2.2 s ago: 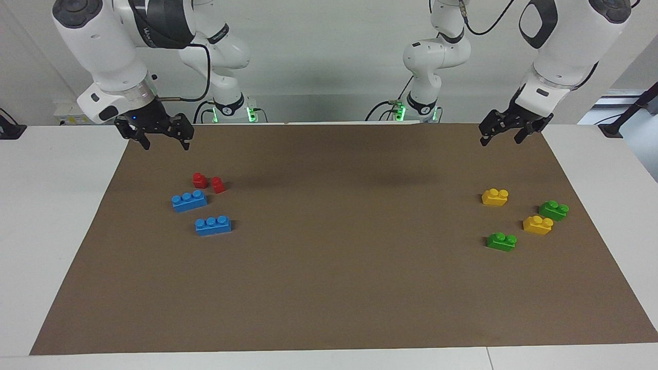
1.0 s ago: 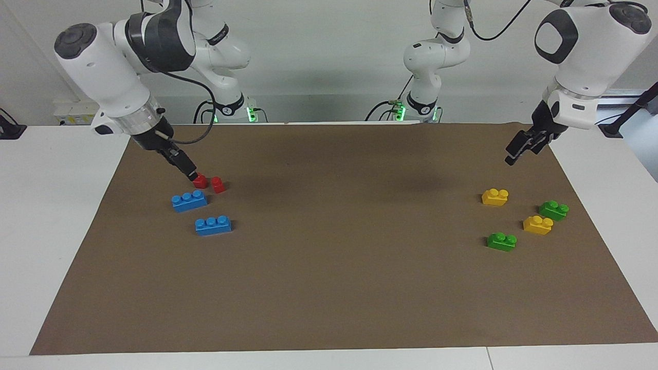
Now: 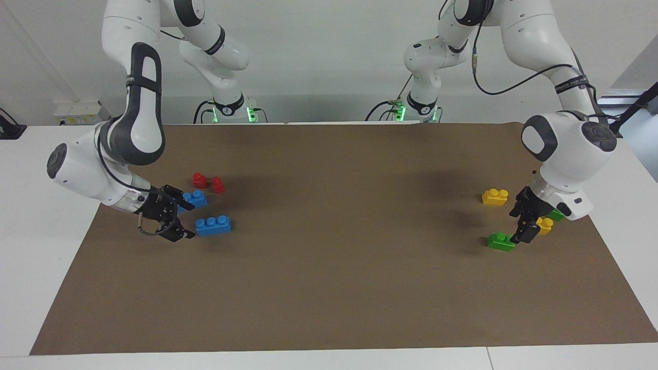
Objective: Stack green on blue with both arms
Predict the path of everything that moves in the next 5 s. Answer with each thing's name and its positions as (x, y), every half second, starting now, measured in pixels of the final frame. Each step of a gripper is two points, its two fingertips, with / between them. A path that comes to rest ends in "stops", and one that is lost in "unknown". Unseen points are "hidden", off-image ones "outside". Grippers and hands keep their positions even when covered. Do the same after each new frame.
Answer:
blue toy brick: (213, 225) (213, 225) (213, 225) (213, 225) (215, 225) (223, 226) (278, 220) (366, 202) (371, 209) (369, 216) (370, 216)
green toy brick: (502, 242) (502, 242) (502, 242) (501, 242) (502, 238) (500, 230) (478, 208) (442, 186) (408, 185) (378, 192) (372, 201)
robot's left gripper: (516, 241)/(515, 217) (517, 256)/(515, 231) (515, 258)/(512, 234) (511, 257)/(509, 238) (513, 254)/(512, 245) (509, 237)/(509, 228) (479, 213)/(478, 203) (447, 196)/(445, 186) (409, 194)/(406, 185) (388, 201)/(386, 193) (382, 210)/(380, 202)
robot's right gripper: (193, 210)/(193, 235) (200, 215)/(202, 240) (206, 218)/(208, 242) (207, 222)/(208, 240) (203, 226)/(204, 236) (213, 230)/(213, 239) (296, 220)/(298, 229) (358, 200)/(360, 209) (359, 212)/(360, 221) stops

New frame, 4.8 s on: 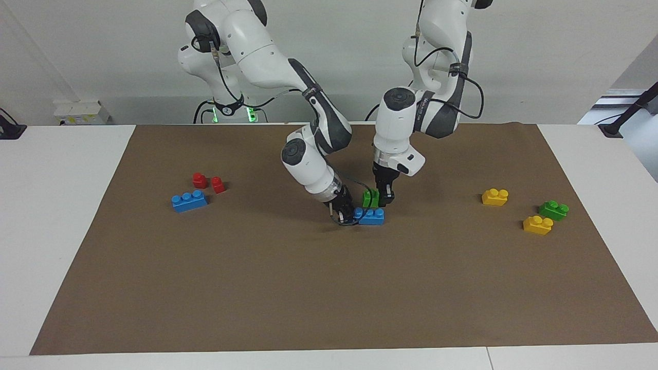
robot's left gripper: (382, 207)/(380, 199) (382, 212)/(379, 204) (386, 214)/(384, 206) (386, 216)/(384, 208) (400, 224)/(395, 204) (438, 225)/(432, 202) (475, 224)/(476, 201) (477, 214)/(494, 195) (485, 195)/(512, 183) (482, 163)/(514, 157) (485, 144)/(518, 140)
robot's right gripper: (356, 215)/(356, 224) (358, 215)/(359, 223) (358, 215)/(359, 223) (359, 214)/(360, 223) (353, 210)/(354, 228) (303, 217)/(304, 243) (218, 201)/(235, 218) (175, 166)/(206, 169) (161, 146)/(196, 145) stops

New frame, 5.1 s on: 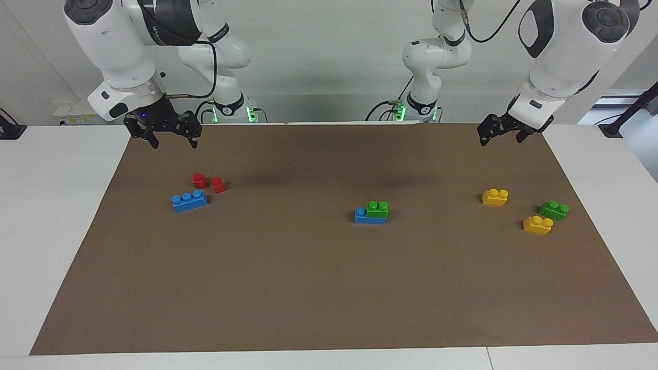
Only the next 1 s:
robot's left gripper: (485, 143)/(518, 139) (487, 151)/(520, 148) (489, 156)/(522, 154)

